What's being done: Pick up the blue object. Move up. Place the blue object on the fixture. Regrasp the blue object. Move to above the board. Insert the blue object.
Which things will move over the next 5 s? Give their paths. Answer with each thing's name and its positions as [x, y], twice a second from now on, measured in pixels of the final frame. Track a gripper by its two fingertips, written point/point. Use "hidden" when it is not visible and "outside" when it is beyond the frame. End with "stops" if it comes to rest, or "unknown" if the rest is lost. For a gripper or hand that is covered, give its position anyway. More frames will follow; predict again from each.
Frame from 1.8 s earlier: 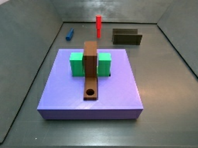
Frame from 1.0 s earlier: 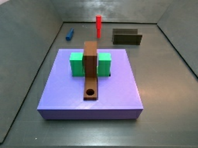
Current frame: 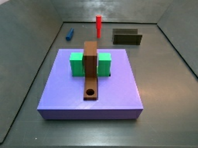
gripper: outside outside [84, 5]/[63, 4] [81, 19]/[61, 18] [81, 29]/[62, 28] [80, 37]/[62, 35] [77, 39]/[60, 37] [78, 39]/[61, 38] [73, 38]/[65, 38] stops

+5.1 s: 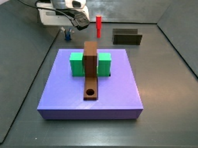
blue peg: [69, 34] [68, 30] [68, 25] [68, 18] [73, 4] hidden hidden [98, 0] [101, 2] [108, 6] [113, 11]
gripper: [72, 38]/[64, 38] [72, 34]/[64, 34] [70, 27]/[62, 27] [72, 22]/[64, 22] [77, 8]/[68, 7] outside outside outside [105, 1]/[96, 1] [112, 5]/[102, 6] [119, 12]/[110, 13]

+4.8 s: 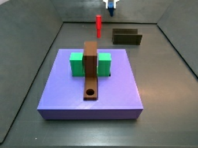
blue peg: [111, 9] [117, 15] [124, 21] [126, 26] [130, 30] [133, 31] [135, 32] stops
gripper: [116, 8]/[106, 9] [123, 16]/[113, 16] [129, 21]/[119, 21] [131, 27]/[122, 27] [136, 30]/[127, 30] [137, 31]/[128, 31] [140, 32]/[131, 32] [147, 31]/[127, 33] [154, 18]/[133, 20] [161, 6]/[138, 9] [163, 4]/[140, 10]

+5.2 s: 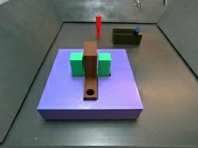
gripper: [165, 4]/[141, 11] [168, 4]/[143, 12] [169, 5]/[144, 13] [166, 9]/[143, 16] [162, 10]/[139, 14] [156, 15]/[135, 17] [150, 23]/[130, 25] [147, 24]/[127, 27] [148, 25]/[128, 27] [148, 28]/[129, 31] [144, 30]/[132, 31]

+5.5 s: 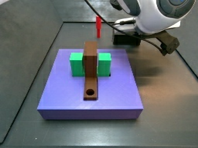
blue peg: hidden hidden hidden [141, 17] hidden hidden hidden hidden hidden [82, 38] [90, 52]
gripper: [142, 29]/[133, 30] [140, 30]/[132, 31] [140, 30]/[132, 31] outside/[138, 1] outside outside outside outside outside [90, 24]/[67, 22] [100, 51]/[81, 50]

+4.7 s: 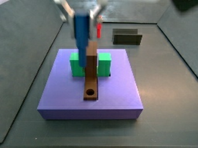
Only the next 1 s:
blue peg: [82, 38] [91, 59] [91, 71]
gripper: [93, 37]/[72, 35] [101, 57]/[82, 56] [99, 70]/[81, 70]

